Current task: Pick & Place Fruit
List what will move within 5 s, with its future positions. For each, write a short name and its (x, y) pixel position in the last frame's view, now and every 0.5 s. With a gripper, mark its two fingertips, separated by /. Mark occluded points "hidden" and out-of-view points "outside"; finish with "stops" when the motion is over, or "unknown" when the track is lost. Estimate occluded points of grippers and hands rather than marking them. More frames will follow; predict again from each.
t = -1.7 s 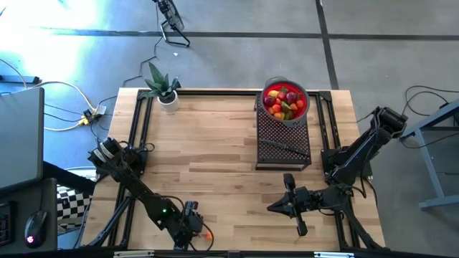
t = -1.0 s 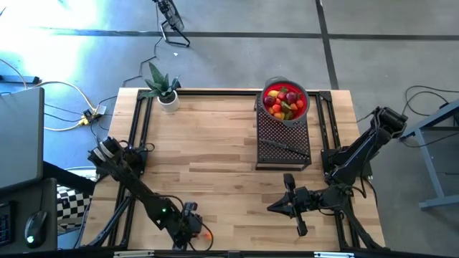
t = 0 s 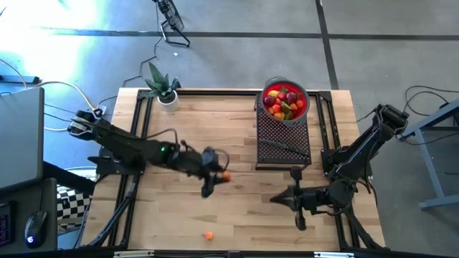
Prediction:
red-orange cherry: (226, 176) (230, 164) (235, 152) (236, 150) (236, 150) (236, 150) (236, 150) (239, 147) (246, 138) (253, 128) (269, 116)
robot's left gripper: (228, 174)/(229, 182) (238, 147)/(240, 154) (238, 147)/(240, 154) (238, 147)/(240, 154) (238, 147)/(240, 154) (238, 147)/(240, 154) (238, 147)/(240, 154) (239, 145)/(241, 155) (239, 144)/(242, 155) (230, 129)/(234, 140) (227, 128)/(232, 139)
robot's right gripper: (271, 203)/(271, 203) (260, 170)/(260, 170) (249, 171)/(251, 160) (242, 161)/(243, 151) (241, 158)/(242, 151) (242, 155)/(242, 153) (242, 155)/(242, 155) (242, 155)/(242, 155) (242, 155)/(242, 155) (247, 146)/(247, 146) (279, 112)/(279, 112)

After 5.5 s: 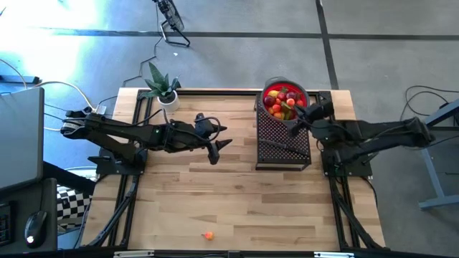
red-orange cherry: (290, 102) (295, 103) (297, 110) stops
robot's left gripper: (227, 128)/(232, 139) (227, 128)/(232, 139) (227, 128)/(232, 139) (227, 129)/(232, 140) (227, 131)/(231, 142) (226, 157)/(228, 170) (219, 187)/(217, 202) (212, 213)/(209, 229) (209, 223)/(204, 239) stops
robot's right gripper: (294, 105)/(294, 105) (298, 105)/(298, 105) (293, 104)/(298, 101) (275, 124)/(276, 120) (271, 147)/(271, 147) (259, 167)/(259, 166) (259, 198)/(259, 198) (260, 209)/(260, 209) stops

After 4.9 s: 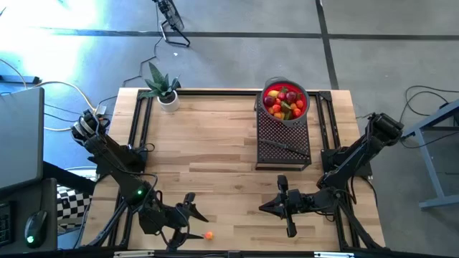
robot's left gripper: (208, 223)/(204, 239) (208, 224)/(203, 240) (210, 226)/(204, 242) (209, 236)/(203, 252) (206, 227)/(202, 242) (208, 227)/(205, 241) (211, 230)/(208, 244) (213, 229)/(211, 242) (214, 231)/(211, 244) (214, 233)/(211, 246) (213, 235)/(211, 244)

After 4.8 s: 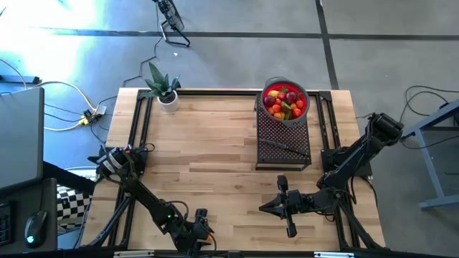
yellow-orange cherry: (209, 237) (209, 238) (219, 220) (229, 201) (238, 183) (238, 180) (239, 177) stops
robot's left gripper: (214, 234)/(211, 245) (213, 236)/(211, 243) (215, 234)/(214, 242) (233, 212)/(232, 219) (244, 183)/(241, 191) (244, 176)/(241, 185) (244, 175)/(241, 184) stops
robot's right gripper: (260, 209)/(260, 209) (260, 209)/(260, 209) (260, 211)/(260, 211) (264, 217)/(264, 216) (263, 210)/(263, 210) (246, 180)/(246, 180) (243, 182)/(241, 169) (239, 181)/(237, 169) (235, 183)/(232, 173) (234, 181)/(233, 176) (234, 178)/(234, 178)

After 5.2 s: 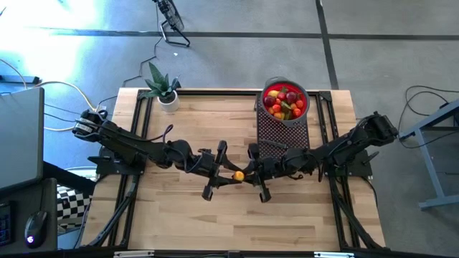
yellow-orange cherry: (239, 176) (240, 177) (239, 175) (259, 133) hidden (290, 101) (289, 101) (293, 104) stops
robot's left gripper: (245, 172)/(243, 181) (246, 169)/(242, 183) (239, 163)/(235, 180) (236, 162)/(232, 179) (236, 162)/(232, 178) (236, 161)/(233, 177) (236, 160)/(233, 176) (236, 160)/(233, 176) (236, 160)/(233, 176) (236, 158)/(235, 166) (229, 159)/(229, 160)
robot's right gripper: (234, 178)/(234, 178) (234, 180)/(234, 180) (233, 179)/(233, 178) (253, 140)/(253, 140) (275, 110)/(275, 110) (293, 102)/(293, 102) (295, 103)/(297, 102) (295, 104)/(300, 101) (272, 118)/(272, 117) (266, 134)/(266, 134) (258, 146)/(258, 146)

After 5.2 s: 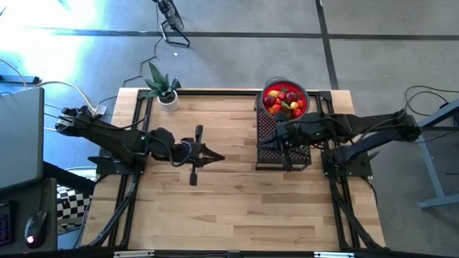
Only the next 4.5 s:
robot's left gripper: (225, 158)/(225, 158) (225, 156)/(225, 156) (223, 163)/(223, 163) (207, 161)/(207, 161) (202, 158)/(202, 158) (188, 155)/(188, 155) (176, 155)/(176, 155) (170, 160)/(170, 160) (176, 170)/(176, 170) (176, 175)/(176, 175)
robot's right gripper: (257, 146)/(257, 146) (256, 145)/(256, 145) (256, 150)/(255, 150) (261, 155)/(260, 155) (271, 156)/(271, 156) (284, 153)/(284, 153) (289, 156)/(289, 156) (290, 156)/(289, 156) (290, 155)/(290, 155) (293, 153)/(293, 153)

